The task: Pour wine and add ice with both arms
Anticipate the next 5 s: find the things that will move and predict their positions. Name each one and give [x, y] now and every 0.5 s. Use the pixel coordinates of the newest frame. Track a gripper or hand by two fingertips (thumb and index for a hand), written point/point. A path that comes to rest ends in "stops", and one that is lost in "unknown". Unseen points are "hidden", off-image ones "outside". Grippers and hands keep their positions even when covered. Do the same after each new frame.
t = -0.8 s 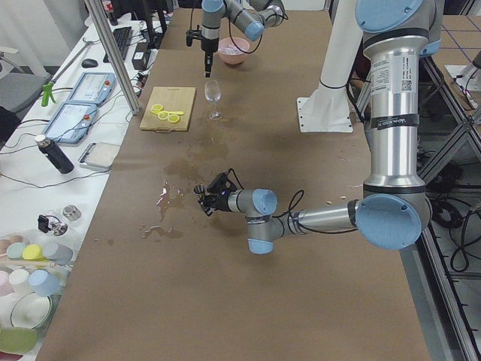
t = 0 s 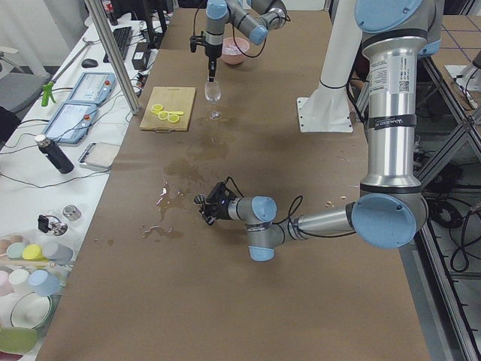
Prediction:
hand on the right: outside outside outside outside outside outside outside [365, 113]/[368, 118] [365, 114]/[367, 119] [374, 100]/[373, 106] [384, 86]/[379, 92]
robot's left gripper: [201, 212]/[204, 208] [201, 212]/[204, 208] [199, 211]/[202, 207] [199, 210]/[202, 206] [197, 213]/[205, 203] [196, 216]/[209, 200] [196, 220]/[208, 202] [187, 214]/[199, 194] [174, 209]/[185, 187] [167, 215]/[180, 191] [164, 216]/[177, 192]
robot's right gripper: [210, 84]/[210, 81] [209, 85]/[209, 79] [204, 79]/[205, 69] [202, 62]/[203, 52] [201, 37]/[199, 28] [207, 20]/[205, 12] [219, 17]/[218, 10] [217, 13]/[218, 6] [215, 11]/[217, 4] stops

